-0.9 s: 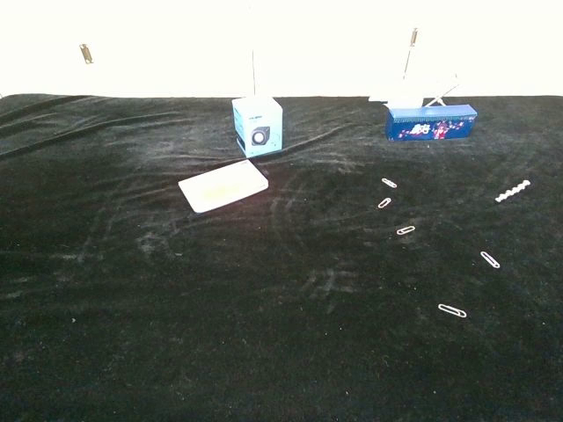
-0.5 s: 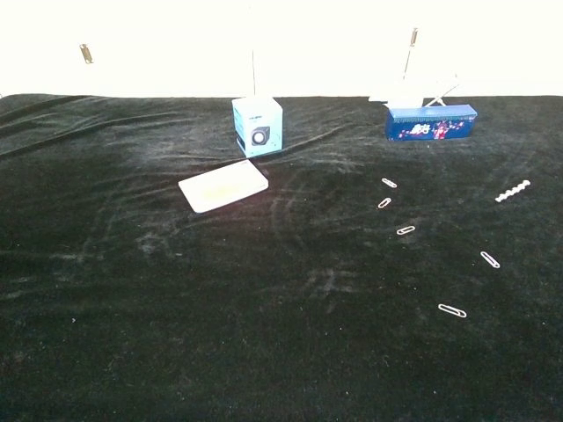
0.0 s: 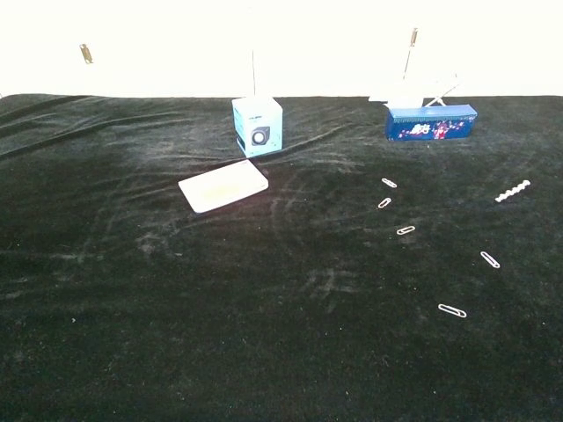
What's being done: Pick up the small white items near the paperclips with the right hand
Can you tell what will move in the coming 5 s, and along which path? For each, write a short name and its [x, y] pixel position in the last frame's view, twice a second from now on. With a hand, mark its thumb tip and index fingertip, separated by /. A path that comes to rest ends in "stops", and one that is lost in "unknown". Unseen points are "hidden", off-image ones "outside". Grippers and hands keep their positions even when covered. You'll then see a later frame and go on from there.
white beaded magnet stick: [513, 191] [513, 191] [513, 191] [513, 191] [513, 191] [514, 190] [513, 186] [501, 173] [462, 164] [413, 161] [388, 166]
right robot hand: outside [558, 202]/[540, 178] [545, 200]/[530, 178] [522, 197]/[511, 181] [509, 201]/[499, 187] [504, 201]/[498, 193] [503, 194]/[499, 190] [495, 177]/[489, 173] [462, 165]/[456, 160] [416, 159]/[411, 155] [392, 164]/[386, 159]

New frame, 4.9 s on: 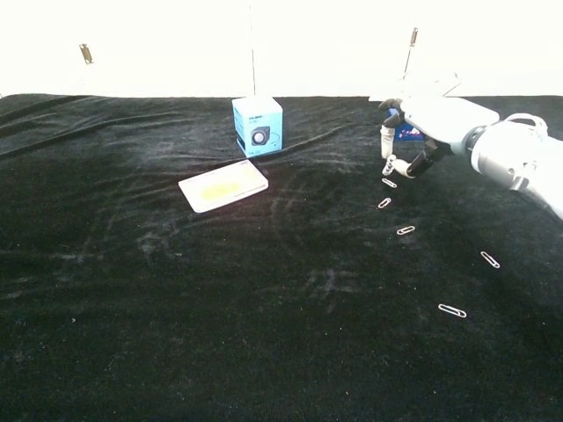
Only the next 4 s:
white beaded magnet stick: [389, 165] [384, 170] [383, 178] [391, 186] [400, 175] [482, 164] hidden hidden hidden
small white paperclip: [389, 183] [384, 185] [383, 192] [391, 199] [399, 189] [474, 178] hidden hidden hidden
small pinkish paperclip: [384, 203] [384, 203] [384, 203] [384, 202] [390, 192] [465, 182] hidden hidden hidden
right robot hand: [393, 164]/[387, 158] [389, 167]/[383, 163] [388, 175]/[383, 170] [396, 184]/[390, 179] [407, 172]/[401, 168] [497, 161]/[488, 156] outside outside outside

